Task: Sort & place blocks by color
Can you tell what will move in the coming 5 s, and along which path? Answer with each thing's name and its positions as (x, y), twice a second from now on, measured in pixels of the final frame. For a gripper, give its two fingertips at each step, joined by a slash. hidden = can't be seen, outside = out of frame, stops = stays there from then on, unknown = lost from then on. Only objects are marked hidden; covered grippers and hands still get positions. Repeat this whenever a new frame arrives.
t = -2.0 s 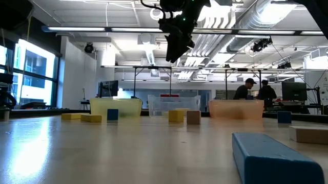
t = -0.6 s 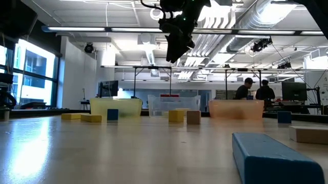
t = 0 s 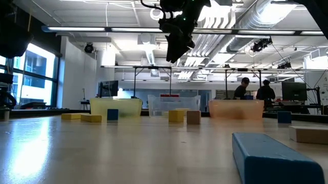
plain wooden block: hidden hidden (45, 47) (101, 33) (121, 38) (132, 26) (132, 9) (130, 4) (129, 3) stops
robot's left gripper: outside outside (43, 56)/(50, 50) (100, 39)/(104, 35) (121, 46)/(124, 42) (132, 33)/(133, 26) (133, 11)/(132, 4) (132, 10)/(131, 2) (131, 6)/outside (131, 6)/outside (133, 3)/outside
robot's right gripper: (168, 61)/(171, 63) (168, 61)/(171, 63) (163, 58)/(166, 61) (159, 55)/(161, 58) (158, 54)/(161, 58) (144, 43)/(148, 47) (134, 26)/(141, 28) (133, 10)/(140, 12) (128, 1)/(134, 2) outside outside

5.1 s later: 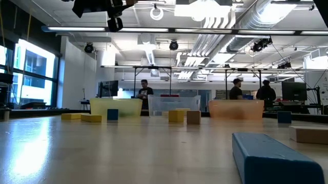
plain wooden block: (131, 1) (132, 1) (134, 2) hidden hidden hidden (222, 77) (229, 92) (239, 94) (240, 97) hidden
robot's left gripper: (133, 3)/outside (134, 3)/outside (136, 11)/outside (137, 11)/outside (137, 11)/outside (137, 13)/outside (138, 16)/(136, 2) (139, 20)/(139, 7) (141, 29)/(143, 17) (146, 30)/(149, 21) (147, 32)/(149, 25)
robot's right gripper: outside outside (133, 5)/(137, 6) (147, 22)/(151, 21) (168, 41)/(171, 40) (198, 63)/(201, 61) (217, 75)/(220, 74) (227, 91)/(230, 89) (237, 96)/(242, 95) (237, 97)/(242, 95) (236, 90)/(243, 88)

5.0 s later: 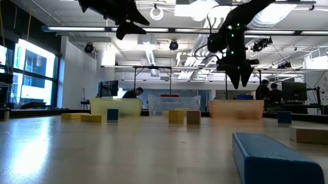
robot's left gripper: (147, 32)/(149, 25) (145, 34)/(148, 28) (129, 52)/(126, 48) (116, 65)/(106, 62) (111, 82)/(98, 80) (101, 102)/(86, 100) (98, 109)/(83, 108) (97, 109)/(83, 108) (88, 116)/(73, 116) (93, 119)/(79, 119) (92, 119)/(86, 119)
robot's right gripper: (236, 90)/(243, 88) (231, 70)/(240, 70) (228, 68)/(237, 68) (223, 67)/(232, 67) stops

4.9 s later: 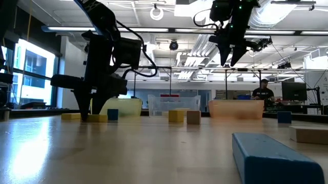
flat yellow block: (96, 118) (103, 116) (131, 97) (157, 77) (173, 61) (177, 57) (177, 57) (182, 65) (180, 80) (174, 96) (175, 101)
robot's left gripper: (92, 119)/(85, 120) (98, 117)/(93, 118) (125, 102)/(121, 103) (154, 80)/(153, 81) (172, 63)/(172, 63) (174, 61)/(174, 61) (174, 61)/(174, 61) (171, 62)/(172, 63) (158, 66)/(160, 68) (147, 71)/(151, 73) (146, 72)/(150, 73)
robot's right gripper: (222, 66)/(231, 67) (220, 66)/(229, 68) (214, 63)/(223, 67) (200, 53)/(207, 60) (186, 42)/(193, 51) (176, 49)/(184, 58) (178, 56)/(179, 57) (182, 61)/(183, 62) (177, 77)/(179, 78) (174, 94)/(175, 95) (174, 95)/(177, 97)

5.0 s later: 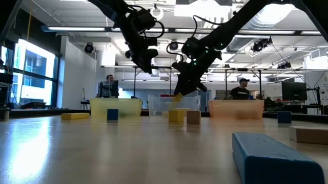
flat yellow block: (175, 101) (178, 112) stops
flat wooden block: (313, 134) (313, 134) (313, 134) (313, 134) (313, 134) (313, 134) (313, 134) (313, 134) (313, 134) (309, 133) (250, 103)
robot's left gripper: (146, 72)/(150, 73) (137, 77)/(141, 78) (139, 77)/(141, 78) (134, 56)/(135, 56) (129, 38)/(129, 36) (128, 31)/(128, 27) (127, 28)/(126, 23) (123, 28)/(121, 24) (123, 28)/(121, 24) (124, 31)/(124, 28) (126, 36)/(127, 35)
robot's right gripper: (174, 95)/(177, 97) (178, 74)/(182, 78) (199, 64)/(204, 70) (218, 54)/(223, 61) (251, 40)/(255, 53) (316, 60)/(298, 73) (319, 107)/(299, 107) (323, 116)/(303, 114) outside outside/(327, 142) (247, 104)/(246, 103)

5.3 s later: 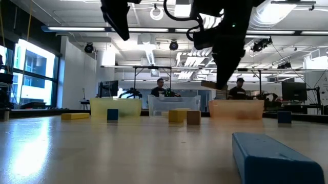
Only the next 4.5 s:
flat wooden block: (214, 85) (221, 93) (227, 100) (233, 108) hidden hidden hidden hidden hidden hidden
robot's left gripper: (126, 40)/(127, 39) (140, 40)/(143, 39) (139, 42)/(143, 42) (139, 43)/(142, 43) (139, 43)/(143, 42) (139, 44)/(143, 43) (142, 38)/(146, 32) (127, 59)/(130, 56) (119, 77)/(124, 75) (115, 95)/(120, 94)
robot's right gripper: (219, 90)/(219, 90) (213, 81)/(215, 81) (219, 85)/(222, 86) (228, 104)/(231, 104) (231, 106)/(238, 105) (226, 95)/(233, 95) (218, 73)/(225, 76) (215, 69)/(222, 72) (216, 69)/(222, 72) (218, 71)/(223, 73)

